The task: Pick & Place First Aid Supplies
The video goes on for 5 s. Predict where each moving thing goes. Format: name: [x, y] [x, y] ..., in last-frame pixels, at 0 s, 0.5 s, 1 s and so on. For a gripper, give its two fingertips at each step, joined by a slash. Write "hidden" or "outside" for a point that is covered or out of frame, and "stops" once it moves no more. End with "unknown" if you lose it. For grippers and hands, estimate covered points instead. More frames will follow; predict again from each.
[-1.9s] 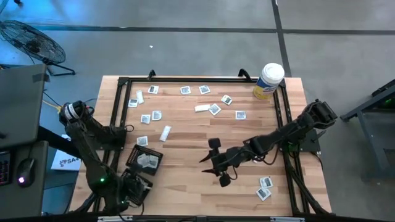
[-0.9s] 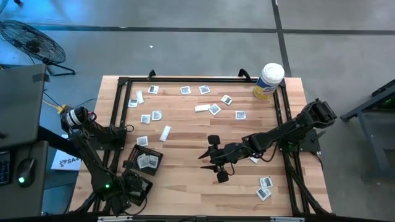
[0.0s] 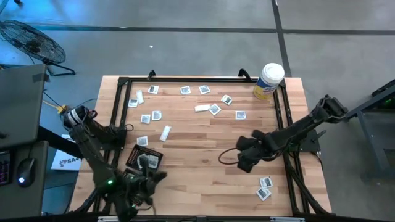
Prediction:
robot's left gripper: [167, 172]/[168, 174] [174, 165]/[175, 166] [175, 166]/[175, 167] [179, 169]/[179, 170] [179, 170]/[179, 171] [178, 171]/[178, 172] [178, 170]/[178, 172] [179, 170]/[179, 172] [185, 161]/[185, 162] [205, 168]/[203, 175] [211, 174]/[209, 181]
robot's right gripper: [242, 155]/[245, 149] [253, 158]/[257, 153] [253, 162]/[256, 157] [254, 160]/[255, 158] [251, 160]/[254, 157] [253, 161]/[255, 159] [252, 161]/[255, 158] [251, 162]/[252, 160] [239, 165]/[239, 165] [217, 181]/[217, 181] [211, 182]/[211, 182]

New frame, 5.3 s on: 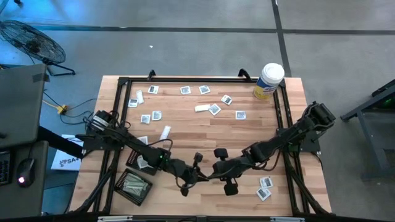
flat bandage strip: [209, 178] hidden hidden hidden hidden [136, 187] stops
white gauze roll: [165, 133] [165, 133] [165, 133] [165, 133] [165, 133] [165, 133] hidden hidden hidden hidden [171, 148]
robot's left gripper: [209, 180]/[209, 181] [190, 179]/[190, 179] [141, 191]/[141, 191] [135, 189]/[135, 189] [134, 181]/[134, 186] [151, 165]/[152, 170] [169, 129]/[172, 132] [169, 123]/[172, 126] [167, 126]/[170, 128] [174, 135]/[177, 138] [184, 140]/[186, 144]
robot's right gripper: [211, 178]/[211, 178] [210, 179]/[209, 173] [208, 171]/[207, 163] [207, 169]/[206, 162] [207, 170]/[207, 163] [205, 162]/[205, 154] [204, 160]/[205, 152] [206, 164]/[206, 157] stops

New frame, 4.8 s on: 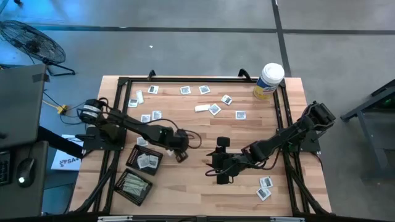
white gauze roll: [171, 148] hidden hidden [174, 140] [174, 140] [174, 140] [174, 140] [175, 139] [177, 138] hidden hidden
robot's left gripper: [182, 144]/[184, 147] [179, 141]/[183, 144] [178, 143]/[181, 146] [177, 134]/[179, 138] [179, 132]/[181, 135] [176, 129]/[175, 133] [177, 130]/[176, 134] [177, 130]/[176, 134] [177, 131]/[177, 131] [165, 128]/[165, 128] [146, 143]/[146, 143]

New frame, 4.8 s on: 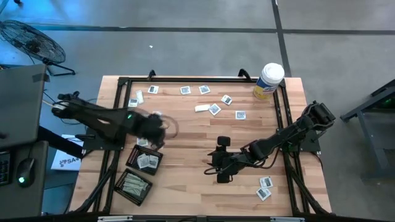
robot's left gripper: [154, 133]/[154, 133] [135, 164]/[135, 164] [128, 178]/[128, 178] [124, 181]/[125, 182] [132, 164]/[136, 168] [144, 132]/[148, 136] [143, 119]/[146, 123] [142, 119]/[145, 122] [143, 123]/[144, 123] [151, 133]/[151, 133] [147, 161]/[147, 161]
robot's right gripper: [208, 164]/[208, 156] [207, 163]/[208, 156] [206, 161]/[205, 154] [202, 157]/[201, 150] [201, 160]/[200, 153] stops

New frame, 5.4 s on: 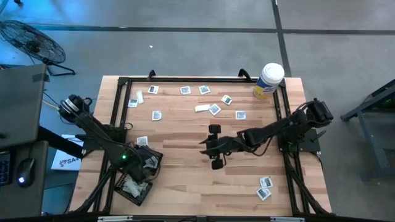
robot's left gripper: [143, 161]/[143, 161] [141, 163]/[142, 165] [161, 147]/[162, 151] [169, 118]/[171, 121] [162, 114]/[165, 116] [158, 117]/[160, 119] [156, 117]/[158, 119] [158, 117]/[159, 118] [158, 120]/[158, 120] [141, 151]/[141, 151] [144, 160]/[144, 161]
robot's right gripper: [200, 152]/[199, 145] [201, 150]/[200, 143] [202, 152]/[201, 145] [204, 159]/[203, 152] [204, 159]/[204, 152] stops

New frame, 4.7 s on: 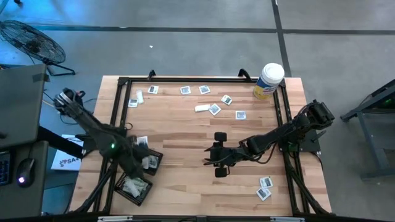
square wipe packet: [266, 183] [266, 183] [266, 183] [266, 183] hidden [259, 176] hidden hidden hidden hidden hidden
robot's left gripper: [143, 158]/[143, 158] [143, 160]/[144, 163] [153, 152]/[154, 159] [161, 146]/[162, 153] [161, 148]/[161, 155] [161, 148]/[161, 155] [161, 148]/[161, 155] [161, 148]/[161, 155] [161, 148]/[161, 155] [163, 147]/[164, 154] [174, 151]/[175, 158]
robot's right gripper: [205, 159]/[205, 152] [213, 160]/[214, 153] [244, 168]/[246, 162] [262, 179]/[263, 173] [264, 183]/[263, 177] [251, 175]/[251, 169] [248, 174]/[247, 168] [251, 174]/[249, 169] [251, 174]/[250, 170] [249, 170]/[249, 170] [227, 163]/[227, 163]

